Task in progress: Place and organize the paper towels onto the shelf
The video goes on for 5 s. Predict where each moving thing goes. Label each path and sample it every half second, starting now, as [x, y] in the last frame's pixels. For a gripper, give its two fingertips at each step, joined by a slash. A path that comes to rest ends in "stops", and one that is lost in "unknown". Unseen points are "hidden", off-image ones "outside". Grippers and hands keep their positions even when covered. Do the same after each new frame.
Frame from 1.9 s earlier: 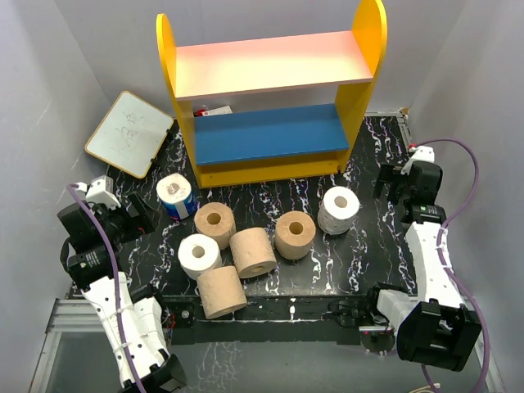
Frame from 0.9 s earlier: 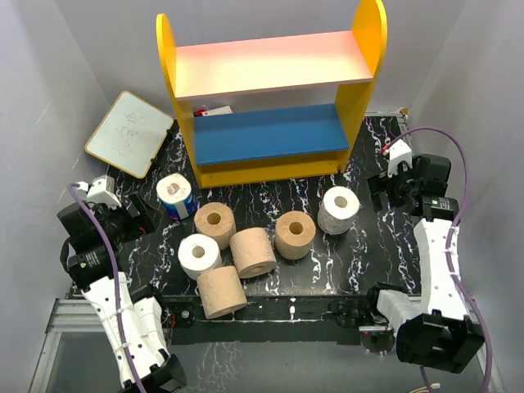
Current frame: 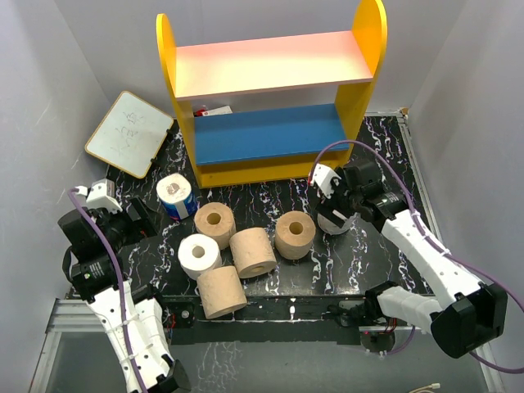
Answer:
white patterned paper roll: [338, 210] [338, 210] [338, 209] [338, 209] [340, 211] [334, 158] [332, 132] [330, 119] stops
robot's right gripper: [329, 213]/[343, 191] [335, 218]/[349, 200] [335, 215]/[347, 200] [329, 219]/[340, 204] [337, 214]/[340, 209] [331, 163]/[335, 157] [320, 141]/[324, 136] [326, 121]/[330, 115] [316, 128]/[336, 105] [322, 164]/[342, 133] [311, 241]/[316, 213]

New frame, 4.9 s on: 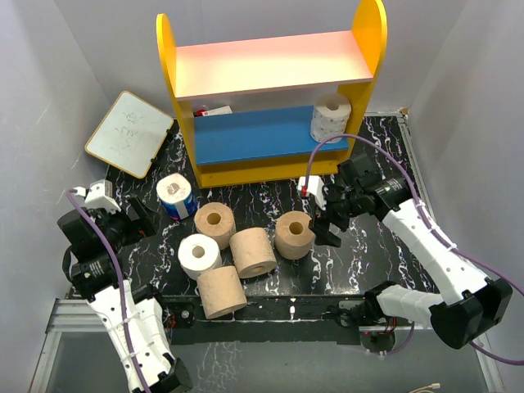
brown paper roll: [295, 235] [295, 235] [295, 235] [296, 232] [299, 228] [306, 154] [330, 80] [345, 47] [344, 40] [346, 42] [348, 43]
robot's right gripper: [315, 242]/[319, 214] [291, 244]/[294, 210] [291, 254]/[293, 221] [293, 242]/[295, 226] [294, 234]/[295, 231] [294, 166]/[295, 162] [323, 90]/[326, 84] [338, 57]/[341, 52] [332, 51]/[337, 45] [332, 38]/[344, 23] [261, 117]/[277, 75]

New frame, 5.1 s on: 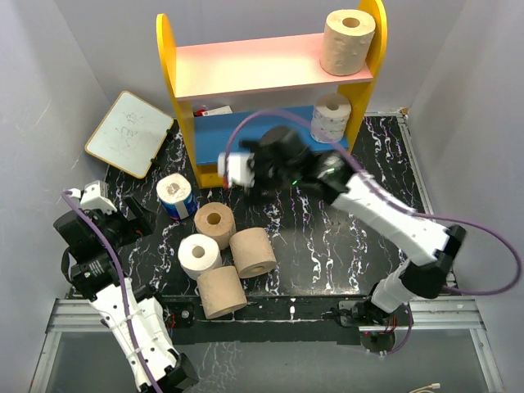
brown paper roll: [215, 226] [215, 226] [215, 226] [215, 226] [213, 222] [225, 218] [253, 133] [270, 102] [288, 86] [312, 53] [305, 40]
robot's left gripper: [128, 222]/[154, 212] [119, 224]/[144, 210] [101, 219]/[126, 203] [98, 221]/[125, 204] [98, 221]/[125, 204] [98, 221]/[125, 204] [98, 221]/[126, 204] [98, 220]/[126, 204] [98, 221]/[126, 204] [101, 219]/[128, 203] [107, 223]/[132, 206]
robot's right gripper: [252, 191]/[251, 154] [252, 254]/[246, 226] [225, 240]/[223, 215] [216, 244]/[214, 227] [214, 231]/[212, 221] [224, 221]/[224, 219] [249, 142]/[250, 139] [265, 112]/[266, 108] [281, 100]/[282, 96] [302, 72]/[304, 68] [293, 54]/[295, 50]

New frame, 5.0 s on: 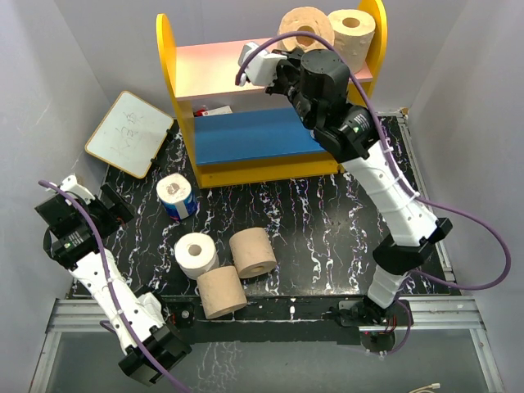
plain white paper roll: [196, 256] [196, 256] [196, 256] [196, 256] [196, 256] hidden hidden [196, 255] [196, 249] [207, 226] [217, 216]
robot's left gripper: [107, 223]/[132, 206] [107, 223]/[133, 206] [107, 224]/[133, 207] [105, 222]/[131, 205] [84, 211]/[111, 191] [90, 218]/[116, 196] [101, 209]/[124, 188] [104, 211]/[126, 190] [105, 210]/[127, 189] [109, 209]/[129, 188] [110, 208]/[130, 188]
robot's right gripper: [293, 53]/[295, 49] [295, 48]/[297, 44] [290, 51]/[303, 29] [263, 97]/[279, 60] [238, 230]/[235, 198] [190, 290]/[181, 262] [186, 273]/[184, 248] [186, 280]/[184, 257] [185, 258]/[185, 255] [208, 216]/[207, 213] [235, 193]/[236, 168]

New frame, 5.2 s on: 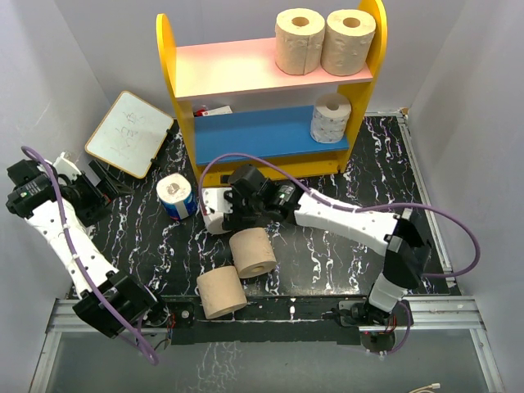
plain white paper roll: [222, 212] [218, 211] [217, 209] [219, 205] [230, 201] [248, 198] [246, 201] [246, 201] stops
robot's right gripper: [239, 217]/[238, 187] [229, 227]/[226, 201] [220, 215]/[220, 203] [220, 210]/[220, 208] [242, 183]/[243, 181] [255, 189]/[261, 186] [253, 186]/[262, 181] [247, 194]/[260, 186] [251, 188]/[253, 186] [251, 190]/[268, 180] [248, 191]/[269, 180]

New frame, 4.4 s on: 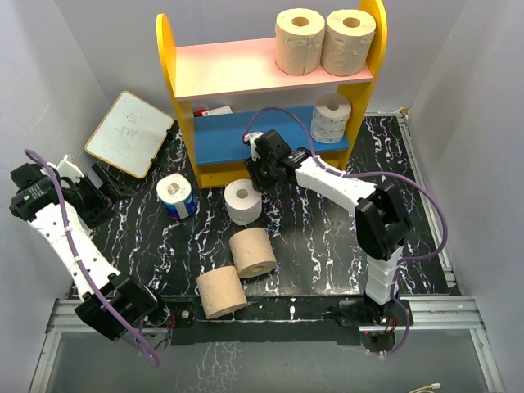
plain white paper roll: [243, 202] [242, 202] [242, 202] [239, 200] [233, 198] [229, 198] [225, 200] [225, 200] [226, 199] [232, 197] [245, 194]
robot's right gripper: [254, 188]/[263, 182] [249, 191]/[270, 181] [243, 196]/[264, 184] [244, 193]/[261, 184] [240, 187]/[247, 183] [237, 187]/[256, 177] [235, 189]/[256, 177] [230, 188]/[251, 177] [227, 190]/[246, 180] [236, 185]/[240, 183] [252, 186]/[259, 183]

